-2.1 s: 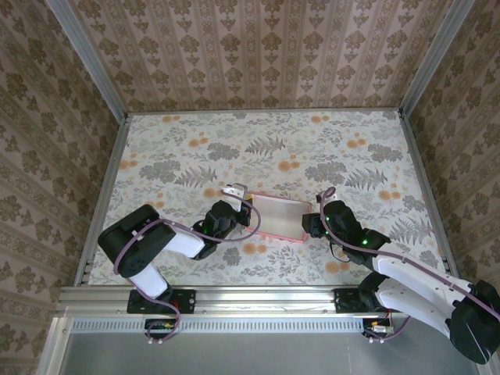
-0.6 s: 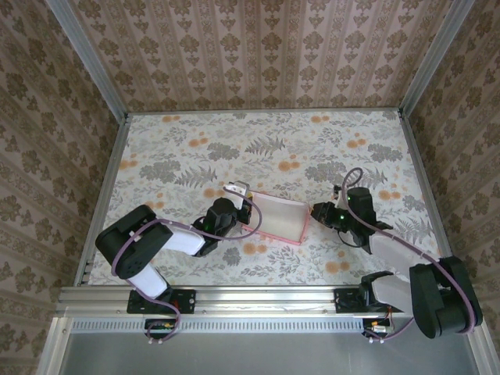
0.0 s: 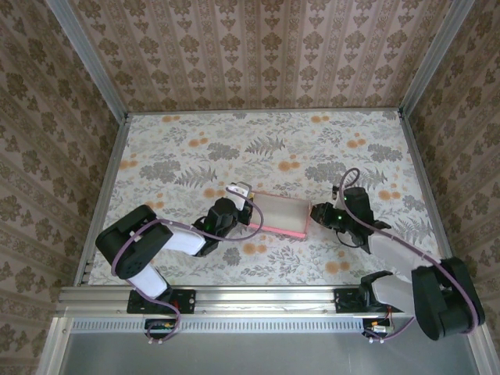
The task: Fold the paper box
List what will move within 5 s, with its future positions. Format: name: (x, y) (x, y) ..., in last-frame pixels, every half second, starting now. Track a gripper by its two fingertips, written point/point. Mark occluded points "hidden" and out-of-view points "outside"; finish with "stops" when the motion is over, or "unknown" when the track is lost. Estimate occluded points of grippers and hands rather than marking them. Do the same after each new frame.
robot's left gripper: (250, 195)/(250, 195) (250, 197)/(250, 197) (246, 203)/(251, 205) (232, 210)/(255, 226) (210, 203)/(236, 213) (224, 208)/(244, 214) (236, 205)/(253, 211) (247, 208)/(257, 211) (251, 209)/(260, 212) (253, 201)/(263, 204) (260, 208)/(265, 210)
robot's right gripper: (310, 211)/(311, 212) (321, 201)/(324, 202) (304, 201)/(307, 201) (294, 209)/(298, 209) (290, 216)/(294, 216) (291, 216)/(294, 216) (291, 216)/(295, 216) stops

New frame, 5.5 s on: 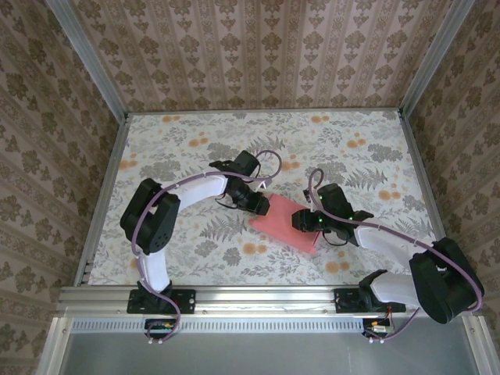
robot's left gripper: (259, 211)/(266, 213) (259, 215)/(262, 216) (262, 217)/(263, 218) (266, 212)/(269, 213) (268, 222)/(272, 223) (270, 220)/(273, 221) (267, 219)/(270, 220) (255, 208)/(270, 214) (250, 208)/(270, 214) (253, 214)/(272, 219) (257, 215)/(275, 220)
robot's right gripper: (291, 220)/(294, 220) (290, 221)/(294, 221) (290, 224)/(294, 223) (291, 223)/(295, 223) (290, 221)/(293, 220) (296, 238)/(300, 238) (299, 236)/(303, 236) (301, 226)/(309, 226) (305, 233)/(319, 236) (302, 237)/(316, 240) (300, 236)/(313, 239)

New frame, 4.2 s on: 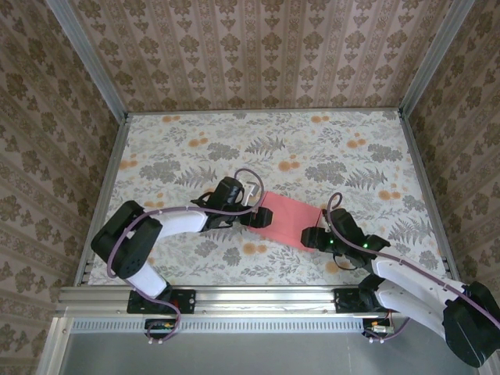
pink paper box: (286, 221) (286, 221) (287, 217) (285, 209) (281, 214) (278, 223) (275, 227) stops
robot's left gripper: (250, 211)/(270, 217) (255, 215)/(274, 220) (256, 212)/(275, 217) (252, 206)/(272, 208) (244, 213)/(265, 211) (243, 213)/(265, 210) (238, 213)/(261, 214) (242, 215)/(264, 217) (248, 211)/(268, 216) (257, 222)/(276, 226) (257, 221)/(277, 225)
robot's right gripper: (303, 236)/(317, 238) (301, 237)/(315, 240) (300, 235)/(313, 237) (301, 223)/(314, 225) (296, 214)/(312, 217) (294, 215)/(311, 219) (291, 232)/(313, 237) (285, 239)/(306, 244) (285, 239)/(305, 242) (284, 240)/(305, 243) (281, 241)/(300, 243)

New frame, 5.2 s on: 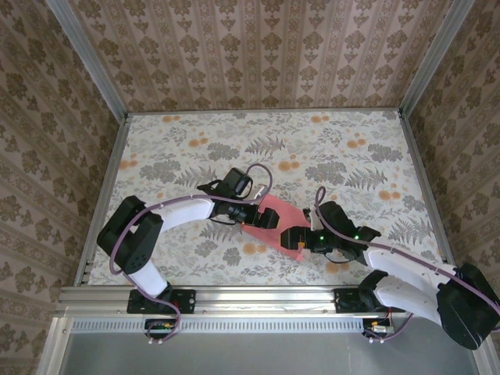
robot's left gripper: (258, 221)/(277, 225) (257, 218)/(276, 222) (246, 207)/(266, 209) (246, 216)/(266, 218) (251, 216)/(270, 218) (251, 209)/(268, 214) (247, 210)/(265, 212) (244, 213)/(263, 213) (243, 210)/(262, 209) (231, 236)/(253, 235) (237, 244)/(259, 242)
robot's right gripper: (280, 241)/(300, 244) (281, 238)/(301, 239) (286, 242)/(307, 243) (285, 244)/(307, 246) (284, 242)/(306, 244) (290, 233)/(311, 234) (290, 226)/(312, 226) (289, 224)/(311, 225) (288, 220)/(310, 221) (285, 229)/(307, 229) (282, 230)/(303, 229)

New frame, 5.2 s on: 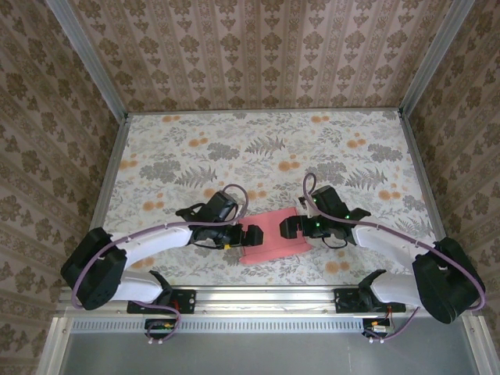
pink paper box: (272, 236) (273, 232) (273, 228) (274, 223) (272, 222) (271, 222) (274, 228) (275, 233) stops
robot's left gripper: (238, 244)/(261, 242) (242, 244)/(264, 241) (243, 237)/(263, 233) (241, 225)/(261, 220) (240, 226)/(260, 221) (238, 225)/(258, 219) (240, 229)/(259, 220) (241, 233)/(259, 221) (241, 237)/(258, 221) (240, 236)/(257, 218) (240, 236)/(256, 217)
robot's right gripper: (281, 230)/(303, 229) (282, 231)/(303, 231) (285, 228)/(306, 227) (287, 222)/(307, 221) (286, 218)/(306, 219) (285, 215)/(303, 218) (287, 219)/(305, 224) (288, 222)/(305, 230) stops

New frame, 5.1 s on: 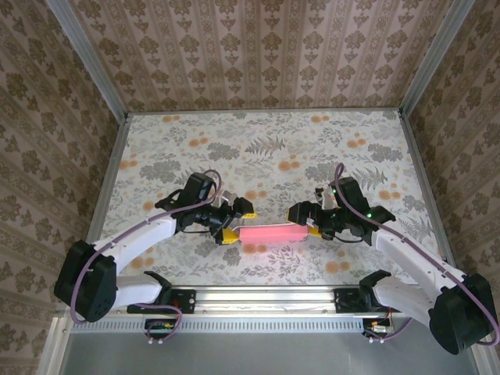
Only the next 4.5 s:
robot's left gripper: (240, 236)/(256, 217) (239, 232)/(254, 213) (238, 231)/(252, 212) (238, 231)/(252, 212) (237, 231)/(252, 213) (223, 222)/(241, 208) (215, 213)/(228, 215) (224, 219)/(234, 223) (229, 220)/(237, 224) (236, 221)/(238, 221)
robot's right gripper: (286, 219)/(304, 230) (286, 216)/(304, 227) (287, 214)/(304, 225) (287, 214)/(304, 225) (288, 216)/(306, 226) (294, 220)/(314, 223) (308, 212)/(316, 210) (308, 218)/(315, 216) (307, 219)/(313, 217) (308, 219)/(310, 218)

